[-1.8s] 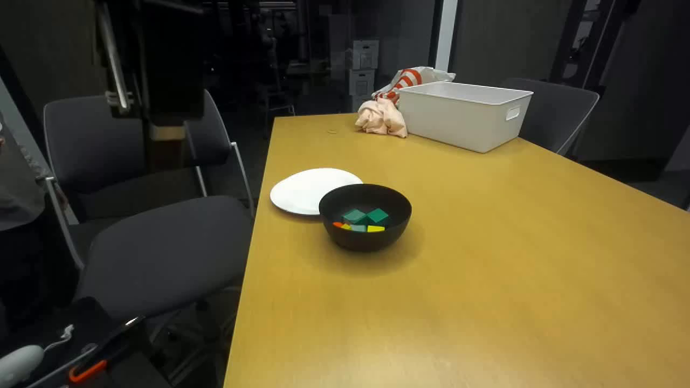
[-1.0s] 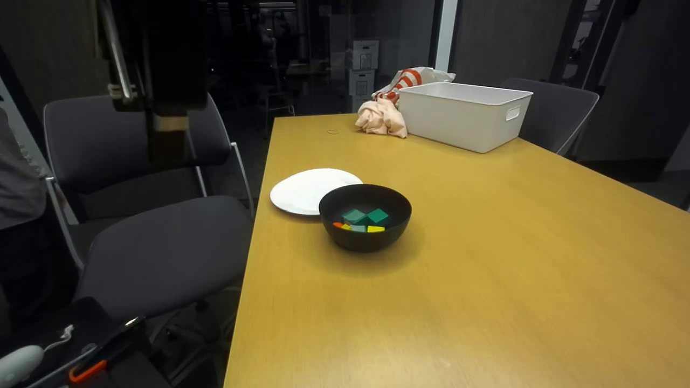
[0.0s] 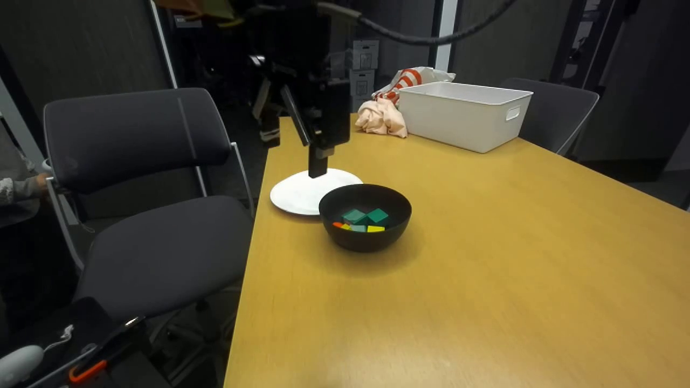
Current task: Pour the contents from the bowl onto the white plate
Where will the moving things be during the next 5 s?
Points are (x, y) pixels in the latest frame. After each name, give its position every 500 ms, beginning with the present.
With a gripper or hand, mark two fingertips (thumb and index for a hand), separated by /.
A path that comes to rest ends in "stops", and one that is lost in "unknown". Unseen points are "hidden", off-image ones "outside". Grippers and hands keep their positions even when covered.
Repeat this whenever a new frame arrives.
black bowl: (365, 218) (365, 218) (365, 218) (365, 218) (365, 218) (365, 219) (359, 224) (360, 219) (362, 189) (355, 152) (353, 137)
green block: (377, 217) (377, 217) (377, 217) (377, 217) (377, 217) hidden (360, 224) (364, 217) hidden hidden hidden
human hand: (46, 175)/(53, 181) (64, 190)/(74, 196) (65, 198)/(76, 203) (65, 205)/(77, 209) (60, 200)/(73, 203) (52, 203)/(64, 207) (51, 200)/(64, 204) (50, 180)/(60, 185) (67, 146)/(79, 151) (84, 131)/(97, 136) (84, 128)/(96, 134)
gripper: (316, 174)/(273, 148) (368, 187)/(327, 168) (393, 214)/(354, 192) (408, 238)/(370, 214) (408, 256)/(371, 229) (381, 250)/(364, 236) (386, 245)/(384, 243) (394, 237)/(391, 236) (399, 192)/(397, 191) (377, 135)/(375, 136) (370, 112)/(369, 114)

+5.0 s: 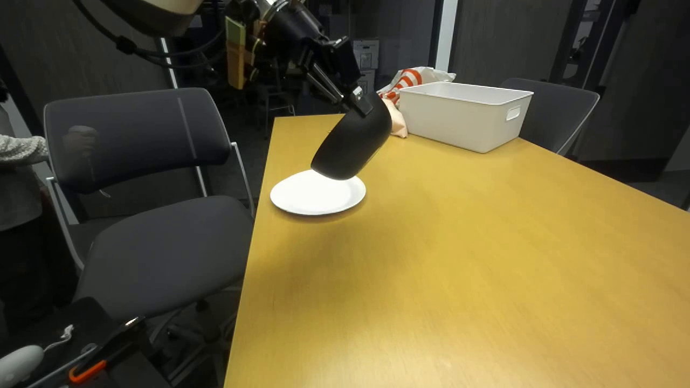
black bowl: (353, 137) (336, 149) (328, 130) (335, 128) (338, 127) (331, 121) (331, 98) (354, 120) (399, 106) (401, 140) (357, 179)
green block: hidden hidden hidden hidden (321, 154) (309, 164) (298, 183) stops
green block: hidden hidden hidden hidden (323, 142) (310, 153) (287, 179) stops
green block: hidden hidden hidden hidden hidden hidden (318, 145) (315, 184) (315, 184) (315, 184) hidden
orange disc: hidden hidden hidden hidden (320, 162) (308, 174) (295, 197) stops
human hand: (84, 128)/(96, 134) (85, 116)/(97, 122) (88, 120)/(100, 127) (78, 123)/(90, 132) (70, 126)/(82, 135) (71, 131)/(83, 141) (73, 150)/(85, 160) (67, 134)/(79, 142) (58, 152)/(69, 159) (59, 166)/(69, 172) (67, 183)/(80, 191)
gripper: (370, 112)/(369, 114) (347, 125)/(346, 126) (334, 102)/(333, 104) (338, 96)/(338, 98) (339, 97)/(338, 99) (326, 95)/(325, 97) (327, 68)/(327, 70) (347, 96)/(346, 98) (401, 70)/(400, 72) (432, 115)/(430, 116) (384, 175)/(383, 175)

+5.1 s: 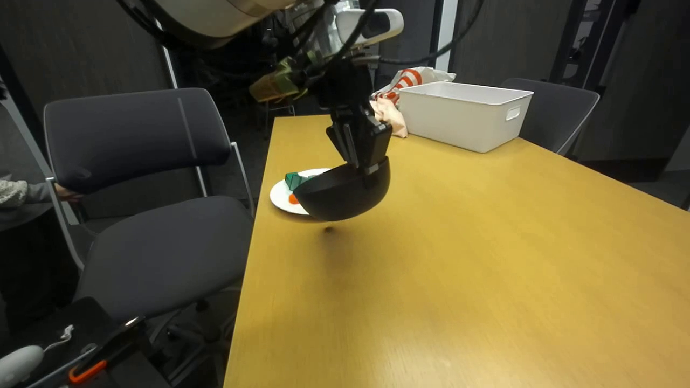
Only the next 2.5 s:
black bowl: (343, 189) (348, 205) (369, 227) (370, 229) stops
human hand: (70, 189)/(83, 196) (79, 195)/(91, 197) (72, 192)/(84, 199) (73, 171)/(85, 178) (73, 150)/(86, 156) (73, 136)/(86, 141)
gripper: (374, 187)/(372, 187) (382, 208)/(380, 207) (408, 218)/(393, 213) (411, 188)/(372, 178) (314, 146)/(277, 134) (305, 139)/(264, 132)

